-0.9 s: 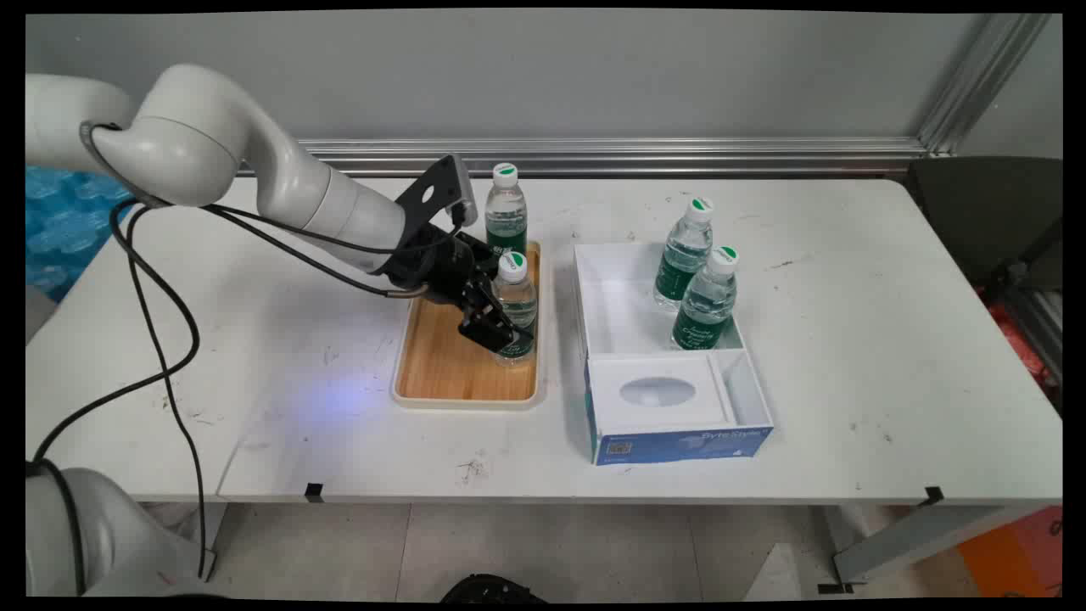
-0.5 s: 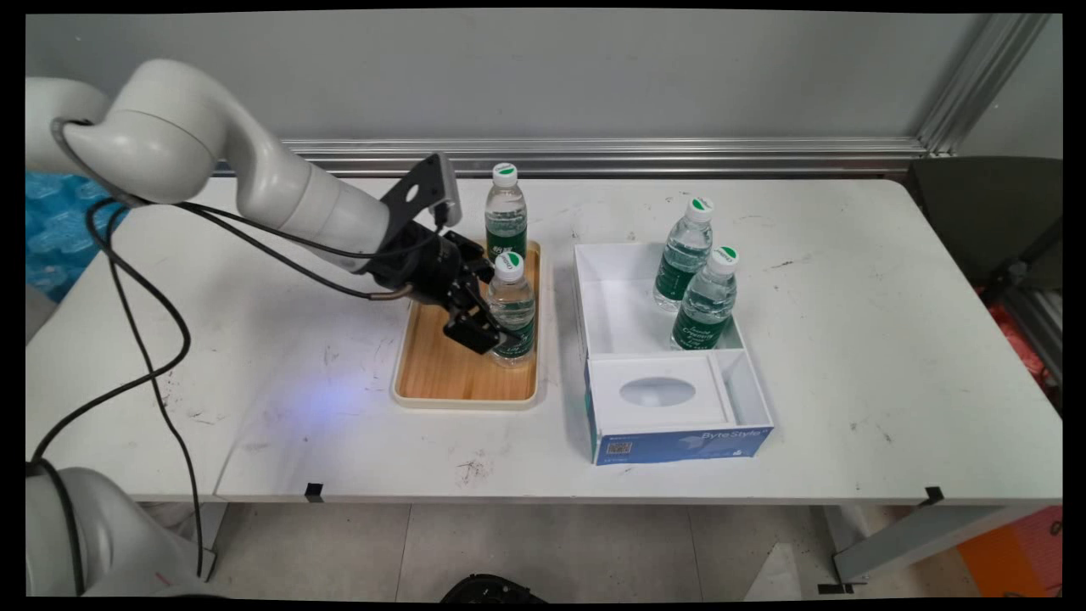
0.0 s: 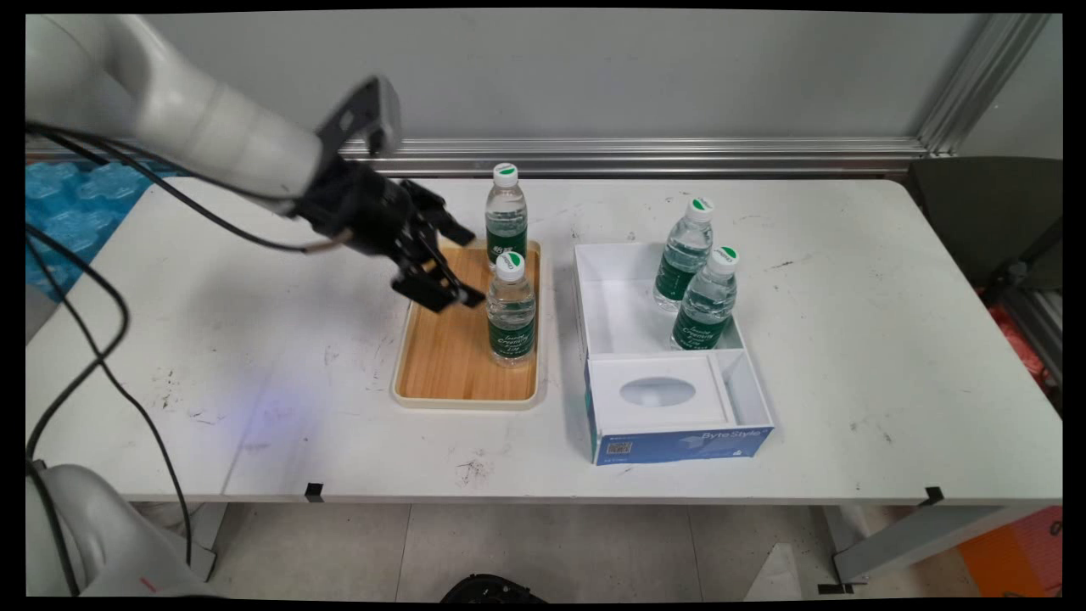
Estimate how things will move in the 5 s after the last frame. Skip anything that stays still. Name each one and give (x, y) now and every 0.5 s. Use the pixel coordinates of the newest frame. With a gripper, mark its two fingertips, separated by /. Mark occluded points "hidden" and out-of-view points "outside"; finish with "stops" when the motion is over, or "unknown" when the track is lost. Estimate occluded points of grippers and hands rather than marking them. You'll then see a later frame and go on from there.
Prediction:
water bottle with green label: (706, 302) (706, 302) (706, 302) (706, 302) (706, 302) (706, 302) (706, 302) (707, 302) (702, 298) (701, 267) (699, 201)
black robot gripper: (480, 300)/(470, 238) (451, 247)/(442, 183) (503, 219)/(487, 158) (592, 234)/(573, 175) (648, 276)/(636, 223) (689, 314)/(685, 264) (710, 329)/(708, 280) (725, 328)/(719, 290) (724, 322)/(717, 286) (723, 285)/(715, 249) (724, 215)/(711, 179)

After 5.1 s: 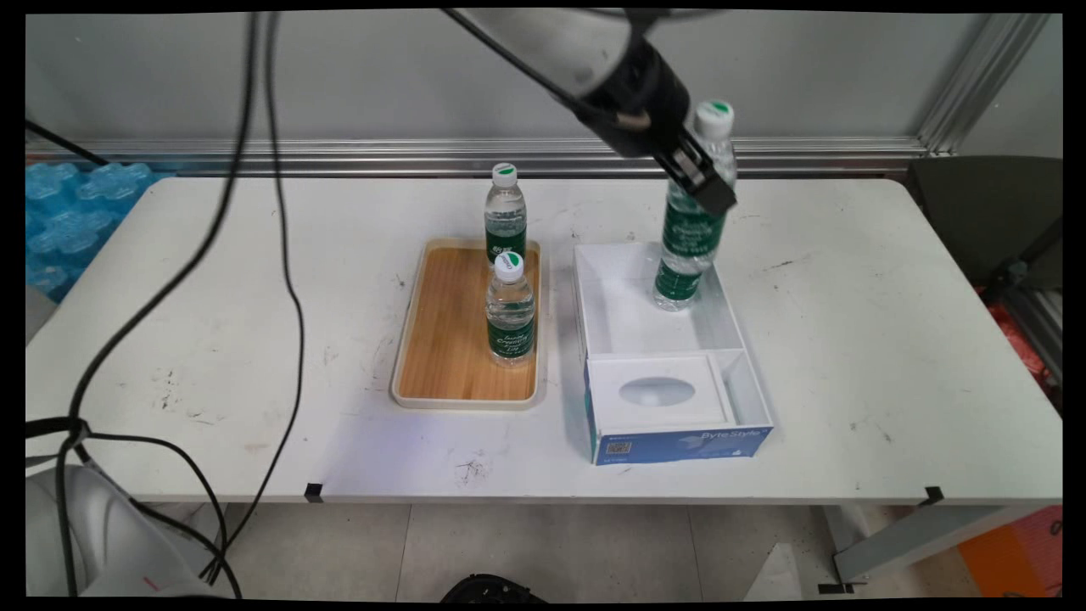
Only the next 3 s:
water bottle with green label: (699, 192) (611, 149) (548, 153) (490, 168) (433, 183) (450, 218) (467, 253)
black robot gripper: (725, 205)/(711, 170) (635, 166)/(628, 130) (570, 168)/(564, 133) (511, 180)/(505, 146) (451, 192)/(446, 160) (466, 227)/(462, 196) (480, 263)/(477, 233)

